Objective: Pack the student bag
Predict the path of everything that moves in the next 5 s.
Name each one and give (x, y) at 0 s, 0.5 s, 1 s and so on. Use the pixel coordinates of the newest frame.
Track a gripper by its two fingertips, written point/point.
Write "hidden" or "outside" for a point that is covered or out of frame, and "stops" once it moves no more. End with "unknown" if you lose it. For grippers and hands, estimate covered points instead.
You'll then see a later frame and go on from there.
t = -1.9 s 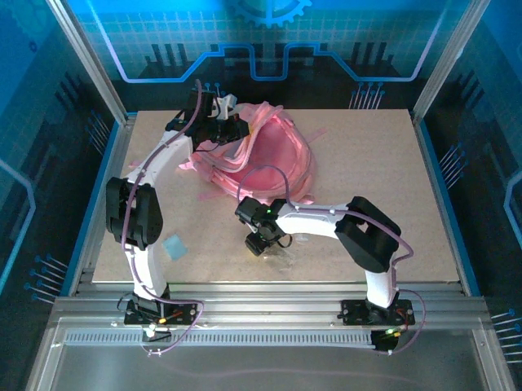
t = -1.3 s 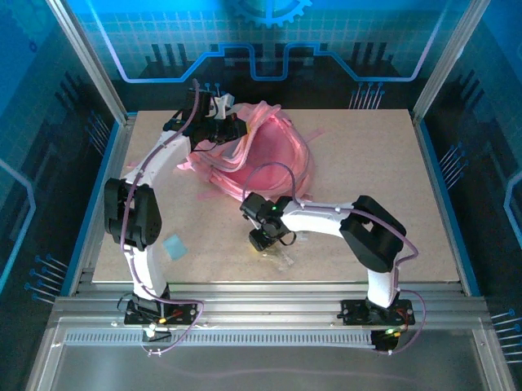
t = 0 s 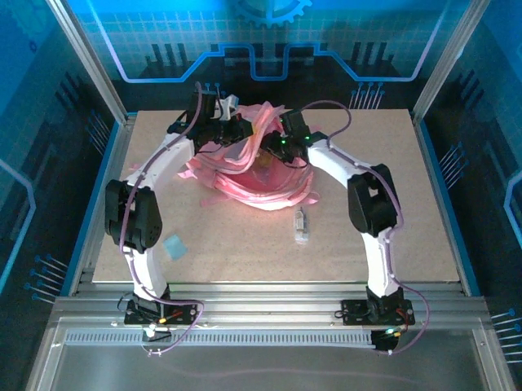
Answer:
pink backpack: (253, 158) (255, 159) (256, 159) (256, 159) (256, 159) (256, 160) (258, 165) stops
robot's left gripper: (254, 131)/(254, 131) (258, 132)/(259, 131) (260, 135)/(267, 131) (220, 158)/(234, 149) (206, 174)/(218, 163) (216, 165)/(216, 164) (218, 170)/(218, 170) (219, 171)/(219, 170) (219, 170)/(220, 169) (224, 165)/(224, 164) (222, 161)/(222, 161)
robot's right gripper: (263, 146)/(271, 152) (256, 143)/(272, 159) (283, 163)/(303, 173) (259, 198)/(284, 201) (248, 202)/(274, 203) (232, 198)/(247, 199) (219, 190)/(229, 193) (224, 189)/(229, 192) (232, 189)/(233, 189) (251, 189)/(251, 189) (282, 202)/(283, 202)

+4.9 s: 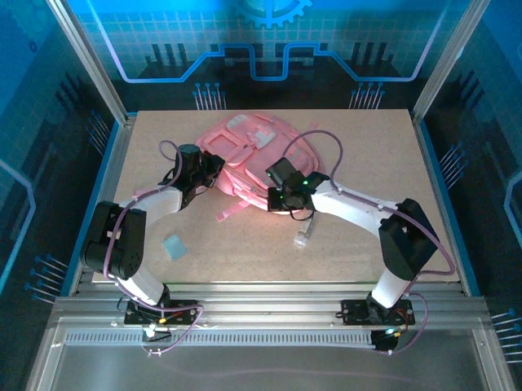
robot's left gripper: (221, 161)/(222, 161) (222, 162)/(222, 161) (223, 162)/(223, 161) (222, 161)/(222, 161) (219, 158)/(219, 158) (218, 148)/(219, 148) (225, 154)/(225, 153) stops
robot's right gripper: (276, 202)/(277, 202) (264, 199)/(278, 199) (244, 201)/(258, 206) (244, 201)/(246, 202) (259, 207)/(260, 207) (301, 211)/(302, 211) (256, 196)/(271, 199) (244, 192)/(259, 198) (253, 195)/(262, 197) (262, 192)/(263, 192) (273, 191)/(274, 191)

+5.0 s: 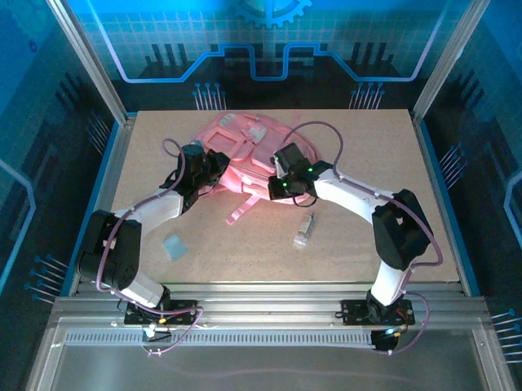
pink backpack: (257, 157) (263, 154) (273, 154) (267, 153) (269, 155) (272, 157) (281, 154) (277, 157) (275, 162) stops
robot's left gripper: (226, 158)/(226, 157) (228, 154)/(229, 154) (227, 147)/(240, 129) (229, 173)/(239, 156) (247, 167)/(248, 167) (245, 167)/(246, 166) (241, 146)/(252, 136) (211, 156)/(227, 138) (238, 174)/(241, 169) (242, 176)/(243, 174) (239, 170)/(240, 169)
robot's right gripper: (274, 191)/(274, 191) (295, 192)/(296, 192) (277, 198)/(277, 198) (244, 185)/(245, 185) (261, 195)/(262, 195) (318, 182)/(319, 182) (295, 191)/(295, 191) (259, 180)/(259, 180) (250, 200)/(250, 200) (275, 208)/(275, 208) (315, 185)/(315, 185)

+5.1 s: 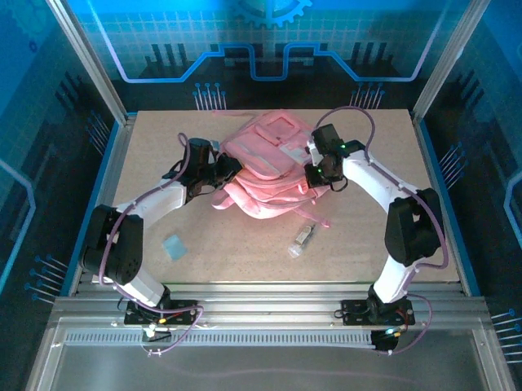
robot's left gripper: (239, 168)/(241, 167) (227, 178)/(235, 169) (211, 183)/(223, 172) (225, 200)/(229, 197) (233, 201)/(237, 199) (227, 206)/(237, 201) (241, 197)/(254, 197) (242, 196)/(258, 198) (249, 196)/(253, 197) (249, 193)/(250, 193) (240, 187)/(241, 187)
robot's right gripper: (315, 181)/(315, 181) (302, 180)/(319, 180) (268, 182)/(285, 182) (260, 182)/(278, 186) (248, 188)/(265, 193) (256, 187)/(271, 192) (264, 183)/(277, 190) (266, 184)/(267, 184) (267, 183)/(268, 183) (269, 179)/(269, 180) (276, 177)/(277, 177)

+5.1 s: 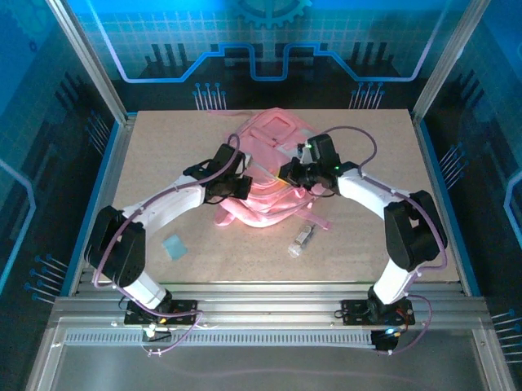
pink backpack: (271, 166) (258, 172) (259, 173) (256, 173) (260, 170) (266, 168) (273, 167) stops
robot's left gripper: (244, 187)/(244, 187) (267, 190)/(268, 190) (280, 191)/(280, 191) (271, 196)/(271, 196) (236, 191)/(237, 191) (283, 190)/(283, 190) (289, 193)/(289, 193) (261, 186)/(261, 186) (231, 176)/(257, 175) (227, 182)/(252, 181) (223, 190)/(248, 189)
robot's right gripper: (279, 175)/(280, 175) (291, 151)/(301, 159) (291, 166)/(300, 176) (289, 179)/(289, 180) (295, 164)/(296, 165) (302, 152)/(316, 163) (301, 174)/(307, 180) (300, 176)/(300, 176) (293, 177)/(317, 189) (299, 232)/(327, 244) (292, 235)/(313, 247)

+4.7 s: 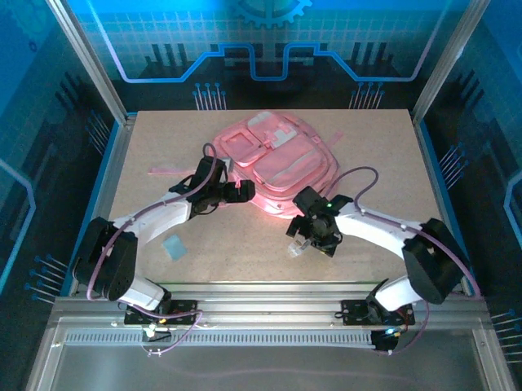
slim clear case with label: (304, 241) (304, 241) (304, 241) (306, 243) (314, 232) (332, 217) (353, 207) (350, 191) (319, 176) hidden hidden
robot's left gripper: (225, 190)/(250, 189) (223, 189)/(248, 188) (225, 187)/(250, 185) (226, 185)/(251, 183) (228, 184)/(253, 184) (267, 163)/(291, 173) (282, 173)/(298, 185) (292, 178)/(292, 178) (287, 165)/(287, 165) (282, 156)/(282, 156) (278, 156)/(278, 156)
robot's right gripper: (295, 236)/(321, 249) (296, 236)/(310, 244) (298, 232)/(320, 244) (297, 235)/(315, 245) (304, 232)/(315, 237) (344, 197)/(355, 203) (358, 194)/(367, 200) (350, 190)/(359, 197) (312, 170)/(318, 176) (287, 157)/(298, 170) (278, 157)/(282, 162)

